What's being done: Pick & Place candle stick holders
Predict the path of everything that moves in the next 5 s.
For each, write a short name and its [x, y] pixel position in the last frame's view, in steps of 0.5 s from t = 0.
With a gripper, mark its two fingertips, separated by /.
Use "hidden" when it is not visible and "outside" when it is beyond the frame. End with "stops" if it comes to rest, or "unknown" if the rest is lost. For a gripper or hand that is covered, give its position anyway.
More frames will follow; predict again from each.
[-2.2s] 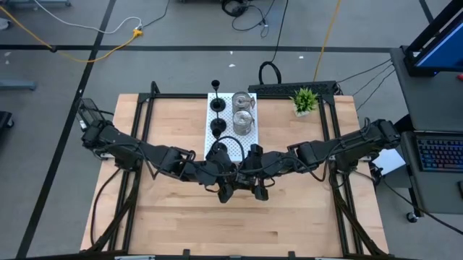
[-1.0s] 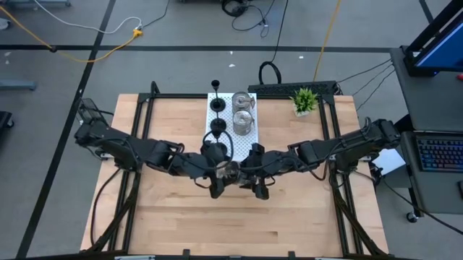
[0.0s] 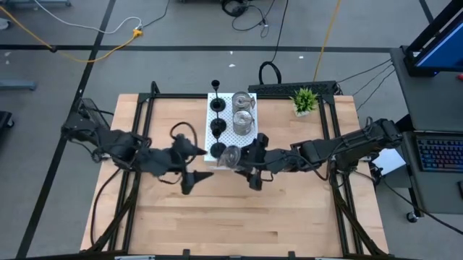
clear glass mug: [231, 158] [237, 138] [249, 136] [256, 141] [252, 138] [247, 138] [244, 142] stops
robot's left gripper: [210, 153]/[216, 173] [180, 148]/[190, 165] [167, 147]/[180, 163] [166, 147]/[179, 160] [172, 147]/[181, 159] [180, 138]/[187, 152] [179, 132]/[186, 145] stops
robot's right gripper: [235, 171]/[239, 152] [235, 149]/[244, 132] [244, 144]/[256, 129] [247, 147]/[259, 135] [245, 142]/[256, 130] [239, 142]/[250, 130] [235, 147]/[245, 135] stops

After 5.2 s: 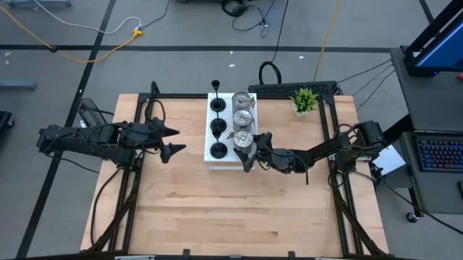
robot's left gripper: [181, 132]/[187, 145] [181, 132]/[187, 145] [181, 132]/[187, 145] [181, 132]/[187, 145] [181, 132]/[187, 144] [184, 140]/[186, 156] [184, 142]/[182, 158] [179, 143]/[176, 159] [183, 146]/[180, 162] stops
robot's right gripper: [233, 148]/[244, 135] [233, 148]/[244, 135] [234, 147]/[245, 133] [238, 142]/[250, 126] [241, 147]/[252, 128] [264, 151]/[273, 132] [282, 165]/[285, 146] [286, 163]/[288, 145] [287, 162]/[287, 146] [286, 164]/[286, 149] [284, 156]/[288, 143]

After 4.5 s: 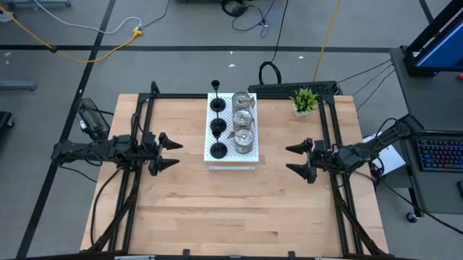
robot's right gripper: [286, 164]/[286, 149] [284, 156]/[288, 143] [289, 150]/[289, 150] [291, 145]/[291, 145] [297, 138]/[297, 138] [294, 144]/[294, 144] [294, 142]/[294, 142] stops

